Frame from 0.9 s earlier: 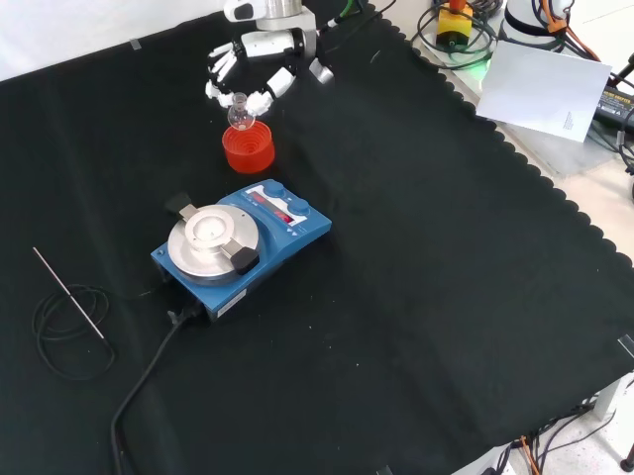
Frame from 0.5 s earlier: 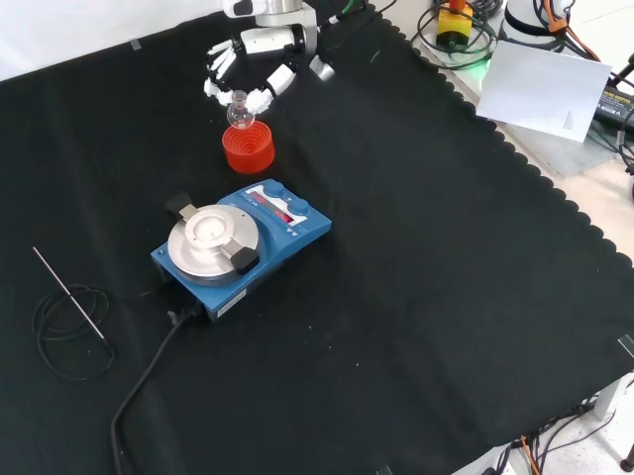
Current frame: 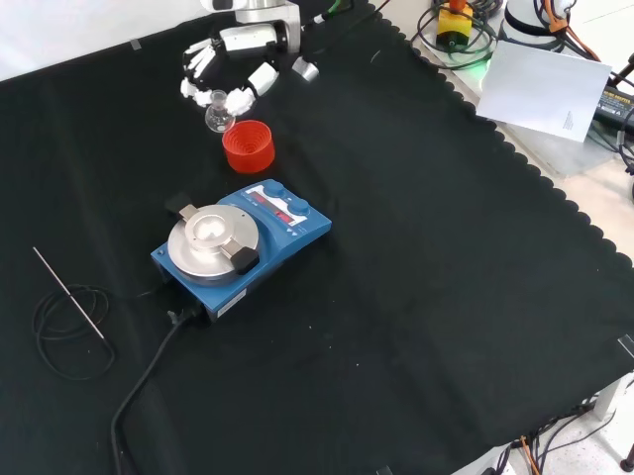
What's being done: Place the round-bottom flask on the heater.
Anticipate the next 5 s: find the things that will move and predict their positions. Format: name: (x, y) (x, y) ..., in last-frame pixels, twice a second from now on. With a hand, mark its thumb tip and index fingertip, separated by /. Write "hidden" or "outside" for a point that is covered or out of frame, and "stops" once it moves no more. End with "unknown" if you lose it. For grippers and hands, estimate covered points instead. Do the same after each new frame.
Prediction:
glass round-bottom flask: (220, 113) (199, 132) (194, 163) (196, 190) (199, 202) (201, 211) (201, 215) (204, 219) stops
white robot hand: (229, 107)/(208, 99) (209, 124)/(187, 116) (203, 153)/(181, 148) (205, 180)/(183, 177) (208, 191)/(185, 190) (208, 200)/(186, 199) (207, 204)/(186, 203) (210, 209)/(188, 207) (211, 210)/(189, 208) (215, 209)/(187, 207) (224, 207)/(178, 206)

